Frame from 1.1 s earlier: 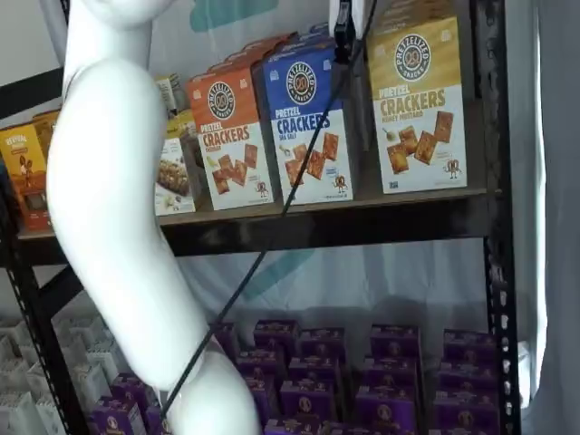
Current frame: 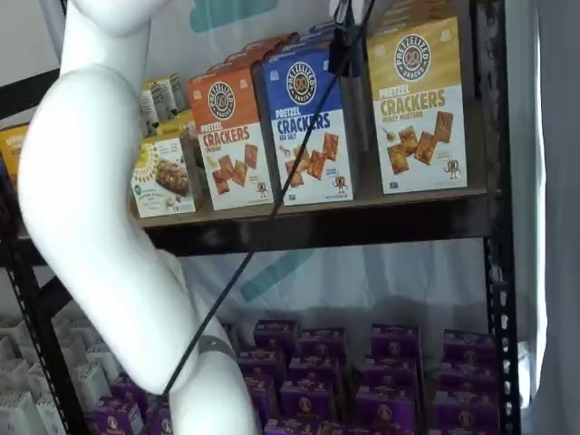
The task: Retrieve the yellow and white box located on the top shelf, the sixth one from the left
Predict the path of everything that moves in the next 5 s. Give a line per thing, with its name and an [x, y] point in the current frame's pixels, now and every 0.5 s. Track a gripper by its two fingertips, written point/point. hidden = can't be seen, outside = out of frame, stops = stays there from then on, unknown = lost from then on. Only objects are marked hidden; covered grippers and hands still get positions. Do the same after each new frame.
black two-finger gripper: [337, 73]/[357, 74] [361, 60]/[369, 59] [383, 57]/[388, 55] [392, 60]/[396, 58] [398, 63]/[401, 61] [403, 66]/[406, 63] [402, 68]/[405, 66] [401, 69]/[404, 67] [400, 68]/[403, 68] [400, 65]/[403, 67] [397, 63]/[400, 65]

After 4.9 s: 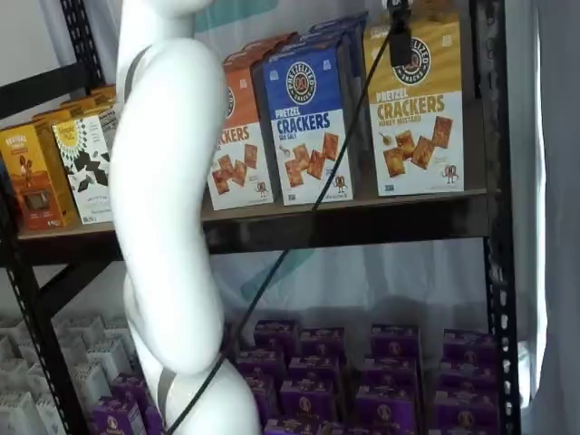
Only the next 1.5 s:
yellow and white pretzel crackers box: [415, 110] [404, 107] [382, 121] [359, 135]
black two-finger gripper: [400, 64]/[402, 66] [388, 60]/[391, 63] [364, 74]/[368, 75] [340, 88]/[345, 87]

